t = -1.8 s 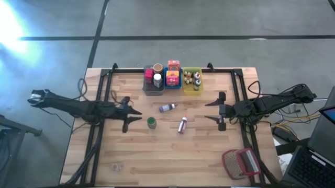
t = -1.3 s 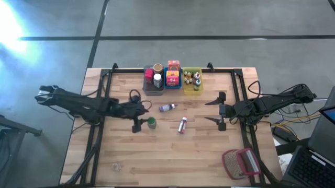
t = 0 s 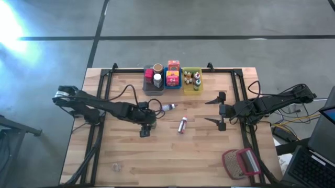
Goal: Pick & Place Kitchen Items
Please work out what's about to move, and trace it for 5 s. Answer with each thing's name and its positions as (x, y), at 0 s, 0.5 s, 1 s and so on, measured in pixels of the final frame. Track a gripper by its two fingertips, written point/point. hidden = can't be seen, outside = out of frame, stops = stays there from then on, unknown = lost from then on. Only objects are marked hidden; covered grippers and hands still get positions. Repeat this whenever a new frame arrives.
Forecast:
green-lidded spice jar: (152, 123) (152, 123) (152, 122) hidden hidden hidden hidden (158, 84) stops
robot's left gripper: (152, 117)/(153, 125) (153, 118)/(153, 125) (153, 118)/(153, 125) (152, 109)/(153, 115) (151, 84)/(155, 89) (149, 79)/(153, 83) (155, 81)/(159, 86) (157, 84)/(161, 89) stops

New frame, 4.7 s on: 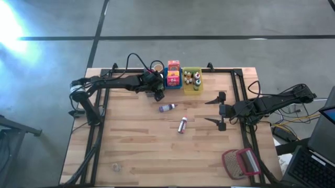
robot's left gripper: (157, 83)/(161, 90) (156, 81)/(161, 90) (149, 76)/(156, 85) (147, 89)/(151, 100) (137, 116)/(139, 129) (125, 147)/(125, 161) (123, 161)/(123, 174) (148, 128)/(150, 138) (163, 97)/(166, 106) (170, 99)/(172, 108) (170, 98)/(172, 107)

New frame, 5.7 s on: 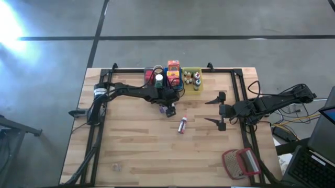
purple squeeze bottle: (167, 108) (167, 108) (167, 109) (167, 110) (167, 111) (166, 112) (174, 109) (182, 107) (189, 104) (190, 104) (187, 109)
robot's left gripper: (170, 99)/(173, 107) (171, 101)/(173, 106) (172, 104)/(173, 107) (172, 108)/(173, 113) (163, 109)/(164, 115) (160, 110)/(161, 115) (162, 111)/(163, 115) (172, 110)/(173, 114) (187, 104)/(187, 108) (187, 104)/(188, 108) (183, 108)/(184, 112)
robot's right gripper: (205, 118)/(205, 104) (205, 118)/(205, 104) (205, 118)/(205, 104) (205, 118)/(205, 104) (205, 118)/(205, 104) (205, 118)/(205, 104) (205, 118)/(205, 104) (204, 113)/(204, 101) (203, 115)/(204, 101) (203, 116)/(204, 102) (201, 107)/(205, 96)

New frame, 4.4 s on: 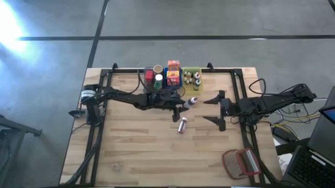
purple squeeze bottle: (191, 103) (187, 108) (186, 111) (187, 110) (188, 109) (189, 108) (189, 108) (189, 108) (191, 106) (195, 96) (196, 88)
robot's left gripper: (188, 103)/(188, 107) (183, 108)/(184, 112) (183, 111)/(183, 115) (185, 110)/(184, 114) (187, 108)/(187, 112) (187, 107)/(187, 112) (188, 107)/(188, 112) (188, 107)/(188, 112) (187, 104)/(186, 113) (177, 93)/(178, 102) (177, 93)/(179, 101)
robot's right gripper: (203, 116)/(204, 103) (202, 108)/(206, 96) (195, 110)/(199, 98) (194, 113)/(197, 101) (193, 112)/(196, 101) (193, 109)/(195, 102) (193, 109)/(194, 105) (193, 108)/(194, 105) (193, 108)/(194, 105) (197, 97)/(198, 94) (198, 90)/(200, 87)

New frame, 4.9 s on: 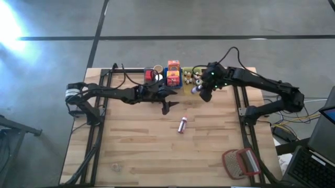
purple squeeze bottle: (197, 89) (191, 85) (189, 81) (189, 82) hidden hidden hidden (188, 84) stops
robot's left gripper: (177, 93)/(179, 101) (176, 94)/(178, 102) (176, 94)/(177, 102) (176, 94)/(177, 102) (176, 94)/(178, 102) (176, 94)/(178, 102) (176, 94)/(178, 102) (175, 95)/(177, 102) (174, 96)/(177, 103) (156, 108)/(158, 117) (133, 137)/(132, 147)
robot's right gripper: (199, 90)/(201, 87) (192, 85)/(194, 82) (191, 82)/(193, 80) (189, 84)/(191, 81) (188, 84)/(189, 81) (187, 84)/(190, 79) (189, 78)/(193, 71) (198, 73)/(201, 68) (210, 77)/(212, 73) (212, 78)/(213, 75) (212, 78)/(212, 77)

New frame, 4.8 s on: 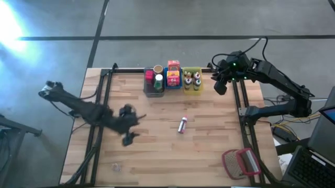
small clear jar: (116, 167) (116, 167) (116, 167) hidden hidden hidden hidden hidden hidden (135, 144) (144, 130)
robot's left gripper: (141, 123)/(142, 133) (124, 150)/(124, 160) (114, 160)/(116, 171) (115, 162)/(117, 173) (117, 163)/(118, 173) (116, 163)/(118, 172) (118, 164)/(119, 170) (118, 164)/(119, 170) (126, 156)/(128, 162) (136, 145)/(137, 151) (143, 128)/(145, 135)

